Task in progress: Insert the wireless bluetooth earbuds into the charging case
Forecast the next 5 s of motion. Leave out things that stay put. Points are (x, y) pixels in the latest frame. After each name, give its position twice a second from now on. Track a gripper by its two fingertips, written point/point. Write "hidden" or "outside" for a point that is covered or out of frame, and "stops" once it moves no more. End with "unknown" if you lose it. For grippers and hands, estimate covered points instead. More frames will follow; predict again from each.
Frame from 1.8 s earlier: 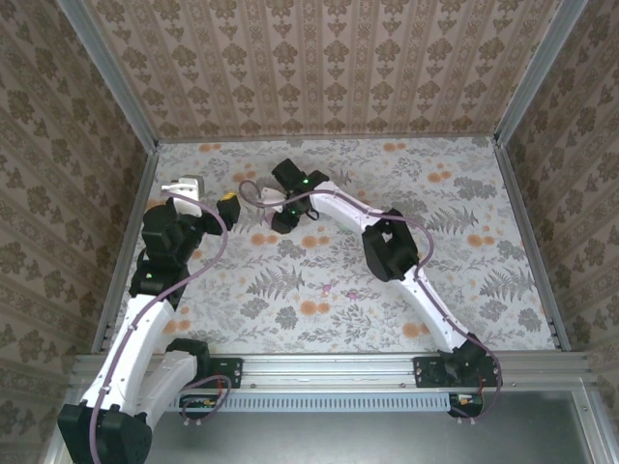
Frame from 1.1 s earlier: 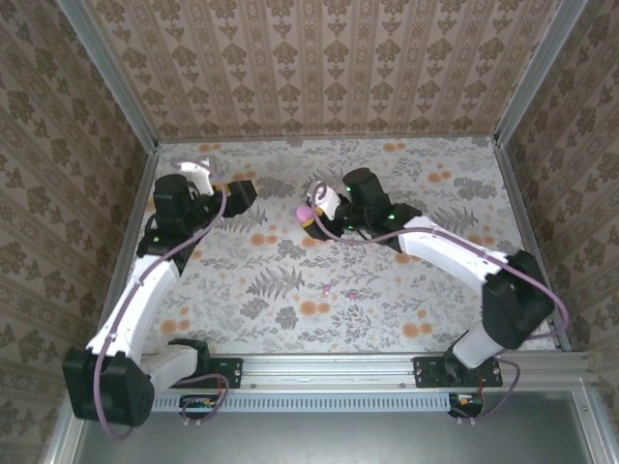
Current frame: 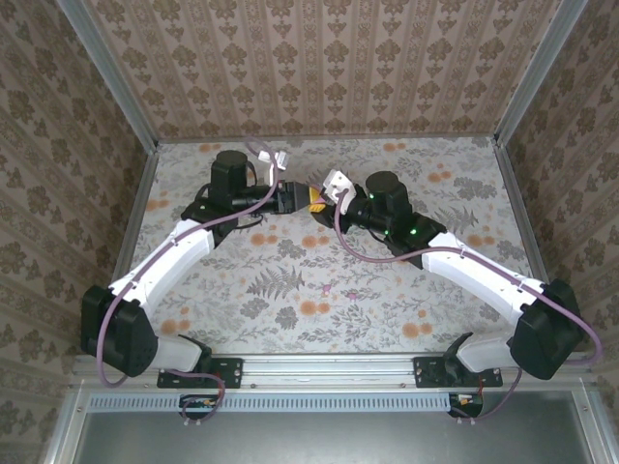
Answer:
pink charging case: (317, 197) (317, 184) (317, 184) (317, 184) (316, 186) (314, 194) (312, 199) stops
robot's left gripper: (313, 196)/(317, 195) (312, 185)/(315, 183) (314, 185)/(316, 183) (313, 185)/(315, 183) (311, 184)/(313, 183) (293, 183)/(304, 194) (297, 191)/(304, 215) (304, 194)/(308, 214) (307, 197)/(310, 216) stops
robot's right gripper: (310, 205)/(318, 192) (317, 212)/(328, 191) (313, 197)/(323, 178) (312, 195)/(322, 177) (312, 194)/(321, 176) (317, 193)/(322, 181) (317, 209)/(318, 197) stops

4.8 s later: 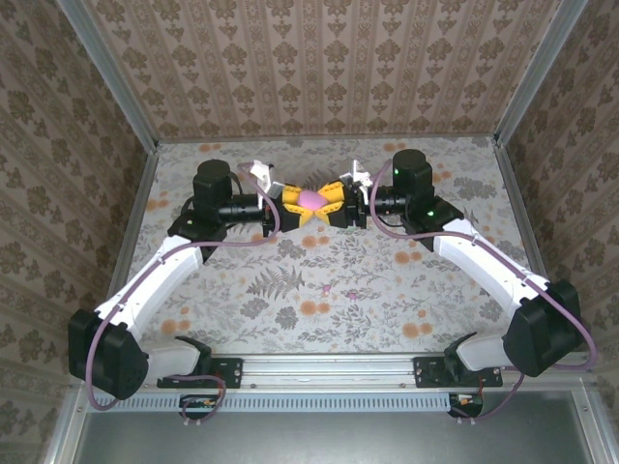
pink charging case: (312, 200) (312, 199) (312, 198) (312, 196) (306, 189) (279, 176) (274, 175) (269, 174) stops
robot's left gripper: (310, 201)/(312, 212) (309, 198)/(312, 209) (309, 197)/(312, 207) (310, 202)/(313, 212) (302, 195)/(307, 204) (276, 183)/(283, 191) (268, 183)/(276, 191) stops
robot's right gripper: (316, 211)/(317, 199) (317, 208)/(321, 190) (317, 205)/(323, 188) (319, 189)/(328, 174) (342, 171)/(353, 168) (346, 272)/(358, 274) (322, 284)/(334, 287) (319, 283)/(332, 286) (319, 286)/(331, 289) stops

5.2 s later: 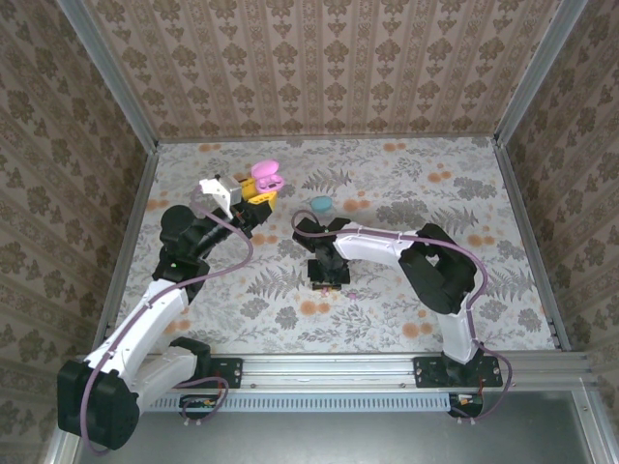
pink charging case: (267, 176) (267, 176) (267, 176) (267, 176) (275, 178) (284, 180) (291, 182) (292, 183) stops
pink earbud: (324, 291) (324, 291) (324, 291) (325, 290) (327, 253) (330, 207) (321, 184) (318, 179) (313, 179) (301, 193) (295, 193)
robot's left gripper: (265, 183)/(273, 191) (265, 184)/(273, 192) (265, 184)/(273, 192) (265, 184)/(273, 192) (267, 183)/(275, 191) (281, 186)/(288, 194) (287, 189)/(294, 198) (288, 190)/(294, 199) (288, 190)/(294, 199) (293, 191)/(299, 201) (294, 192)/(300, 201)
robot's right gripper: (321, 289)/(328, 289) (320, 289)/(329, 289) (319, 288)/(329, 288) (322, 288)/(328, 288) (326, 242)/(331, 243) (340, 192)/(344, 194) (320, 176)/(321, 179) (318, 170)/(318, 175) (312, 171)/(312, 176) (299, 185)/(301, 187) (295, 186)/(298, 187)

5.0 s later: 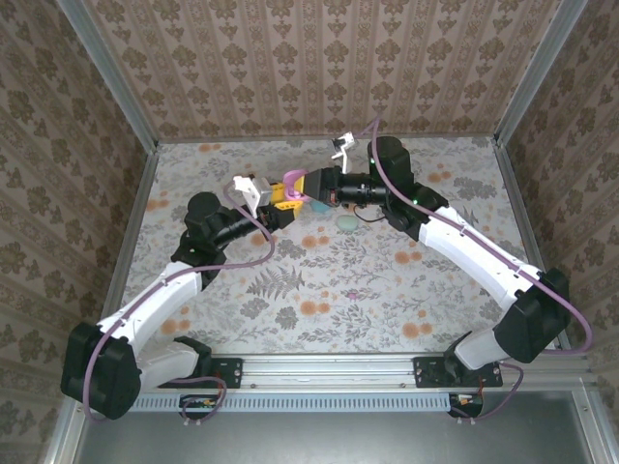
pink earbud: (353, 296) (353, 296) (353, 296) (353, 296) (353, 296) (353, 296) (353, 296) (352, 296) (349, 298) (342, 303) (343, 307)
robot's right gripper: (295, 186)/(298, 188) (289, 184)/(292, 186) (288, 187)/(292, 188) (290, 188)/(296, 189) (291, 187)/(302, 188) (365, 227)/(375, 230) (353, 290)/(366, 292) (343, 292)/(356, 292) (341, 297)/(353, 297) (335, 300)/(346, 301) (337, 306)/(348, 305)

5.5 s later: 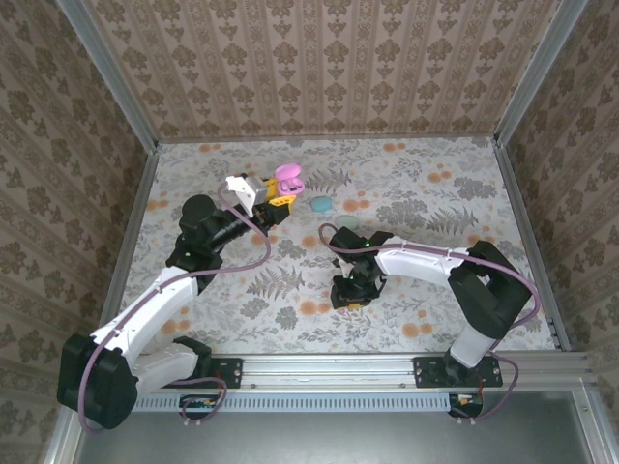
pink charging case: (289, 179) (288, 179) (287, 178) (285, 178) (285, 178) (285, 178) (288, 180) (296, 186) (304, 193) stops
pink earbud: (284, 188) (283, 187) (282, 187) (281, 187) (281, 187) (281, 187) (284, 188) (291, 193) (298, 199) stops
pink earbud: (343, 307) (344, 308) (344, 309) (344, 309) (343, 303) (341, 297) (339, 270) (335, 221) (324, 205) (319, 201) (316, 202)
robot's left gripper: (286, 186)/(293, 195) (285, 186)/(292, 194) (282, 185)/(290, 194) (282, 185)/(290, 194) (282, 185)/(290, 194) (282, 185)/(290, 194) (284, 186)/(292, 195) (293, 193)/(299, 202) (301, 201)/(306, 211) stops
robot's right gripper: (338, 308)/(349, 307) (333, 299)/(344, 297) (333, 307)/(344, 303) (337, 311)/(346, 307) (340, 309)/(346, 306) (341, 309)/(347, 306) (335, 258)/(339, 259) (334, 213)/(336, 216) (322, 194)/(324, 196) (316, 195)/(319, 197) (315, 195)/(317, 197)

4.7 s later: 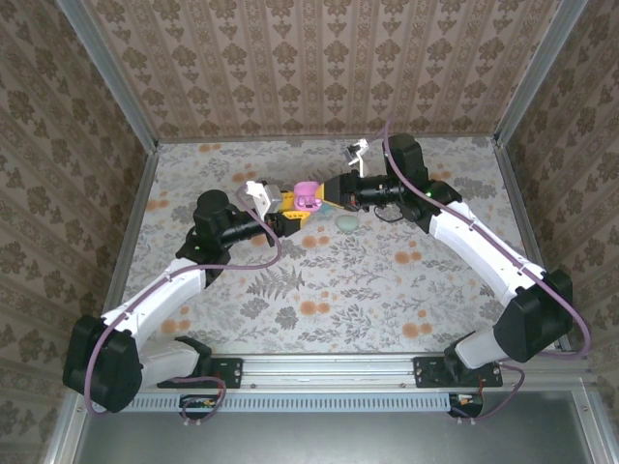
pink charging case: (308, 196) (307, 196) (306, 196) (306, 196) (306, 195) (311, 194) (323, 193) (331, 194) (330, 192) (327, 188) (324, 181)
pink earbud: (301, 202) (301, 202) (301, 202) (300, 202) (300, 201) (305, 200) (316, 199) (324, 200) (324, 199) hidden hidden
pink earbud: (318, 202) (315, 201) (313, 201) (313, 201) (313, 201) (318, 200) (328, 199) (337, 200) (337, 199) hidden hidden
robot's left gripper: (303, 202)/(308, 212) (303, 202)/(308, 212) (303, 202)/(308, 212) (302, 201)/(307, 211) (302, 201)/(307, 211) (303, 200)/(308, 210) (320, 201)/(324, 211) (326, 198)/(330, 209) (326, 196)/(330, 206) (322, 185)/(327, 196) (321, 181)/(326, 191)
robot's right gripper: (316, 195)/(318, 197) (313, 195)/(316, 196) (314, 195)/(318, 197) (311, 194)/(318, 196) (315, 191)/(323, 194) (331, 181)/(342, 185) (353, 159)/(364, 169) (339, 160)/(349, 171) (330, 173)/(341, 184) (337, 182)/(345, 193) (331, 177)/(335, 188)

